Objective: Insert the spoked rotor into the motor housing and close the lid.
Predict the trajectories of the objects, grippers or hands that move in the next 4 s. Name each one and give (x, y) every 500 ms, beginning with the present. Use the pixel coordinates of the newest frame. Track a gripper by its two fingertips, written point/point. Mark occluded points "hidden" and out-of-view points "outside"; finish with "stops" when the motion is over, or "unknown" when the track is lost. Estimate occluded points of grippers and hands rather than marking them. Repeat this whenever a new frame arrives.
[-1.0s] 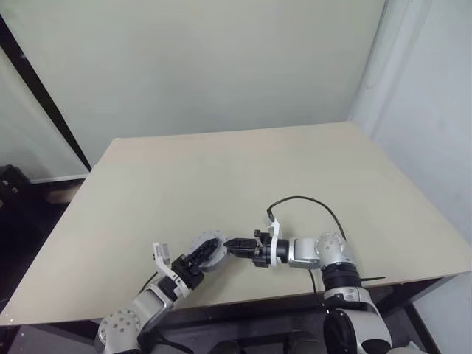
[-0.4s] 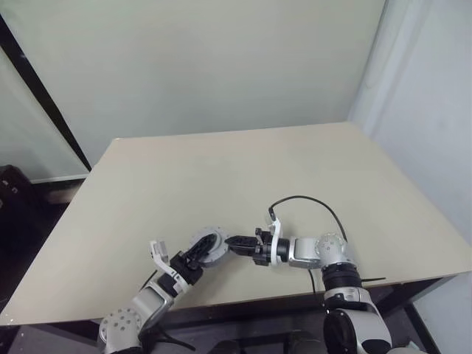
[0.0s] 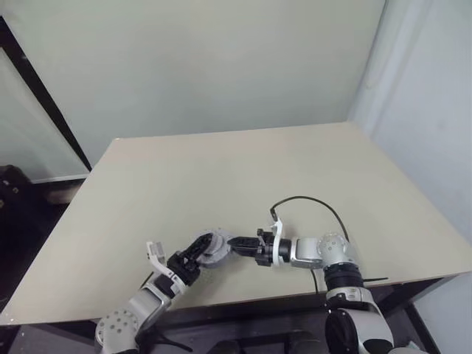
grey round motor housing with lid: (213, 249) (216, 248) (215, 243) (214, 242) (205, 240) (162, 227) (143, 229) (141, 236) (140, 240)
left gripper: (212, 234)/(214, 249) (213, 234)/(215, 249) (217, 236)/(216, 250) (214, 234)/(214, 249) (205, 232)/(205, 246) (166, 220)/(163, 234) (151, 223)/(141, 234) (154, 230)/(137, 238) (142, 234)/(135, 245)
right gripper: (227, 242)/(232, 249) (229, 243)/(234, 249) (229, 238)/(234, 246) (228, 234)/(234, 243) (232, 228)/(235, 243) (244, 233)/(228, 246) (245, 229)/(230, 252) stops

